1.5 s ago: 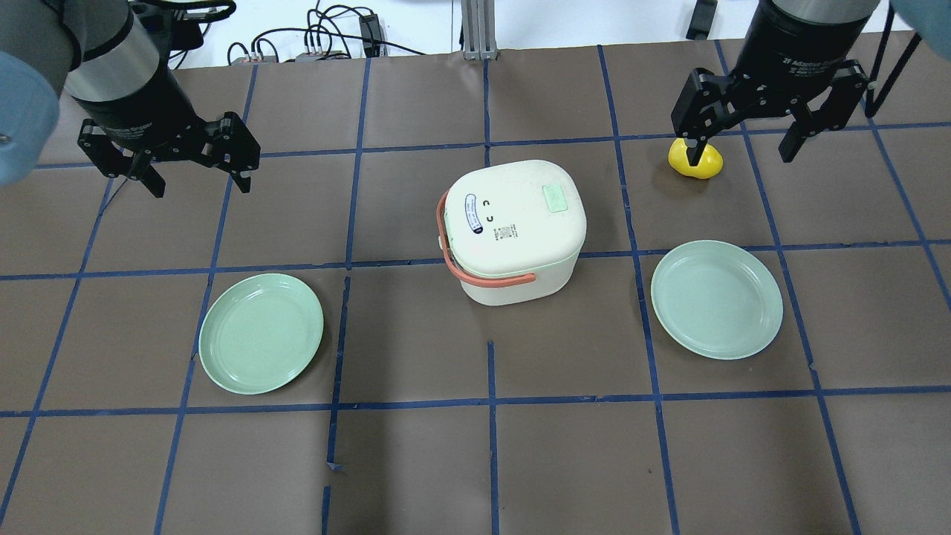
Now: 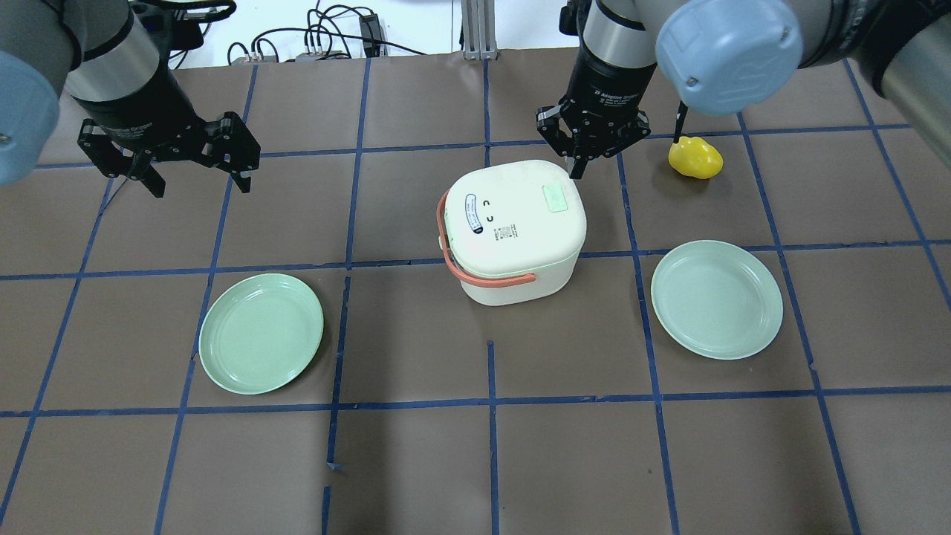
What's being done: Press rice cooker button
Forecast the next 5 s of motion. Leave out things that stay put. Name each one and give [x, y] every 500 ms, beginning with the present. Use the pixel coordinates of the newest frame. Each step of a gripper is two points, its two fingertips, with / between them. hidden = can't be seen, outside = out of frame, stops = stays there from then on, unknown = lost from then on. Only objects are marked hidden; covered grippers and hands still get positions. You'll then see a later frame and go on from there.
white rice cooker lid: [514, 217] [514, 217] [514, 217] [514, 217] [514, 217] [514, 217] [514, 217] [510, 211] [505, 202] [499, 193] [453, 187]
robot's right gripper: [574, 173]/[577, 173] [572, 188]/[572, 188] [565, 185]/[566, 185] [561, 185]/[563, 185] [558, 183]/[561, 183] [558, 185]/[561, 185] [558, 187]/[561, 187] [558, 191]/[561, 191] [556, 185]/[560, 185] [546, 132]/[565, 132] [616, 95]/[697, 84]

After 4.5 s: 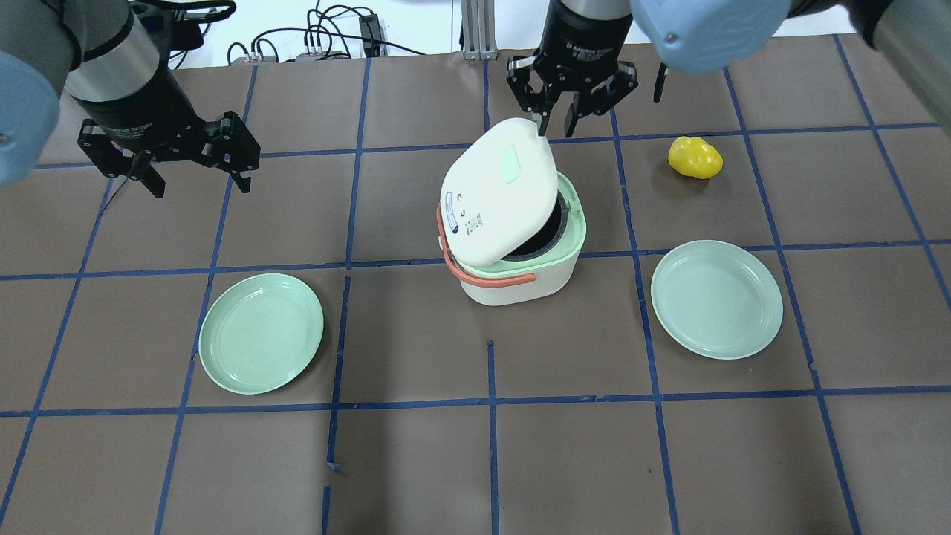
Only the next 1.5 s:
white rice cooker lid: [499, 193] [453, 187] stops
robot's right gripper: [546, 132]/[565, 132] [616, 95]/[697, 84] [679, 135]/[762, 125] [678, 150]/[760, 142]

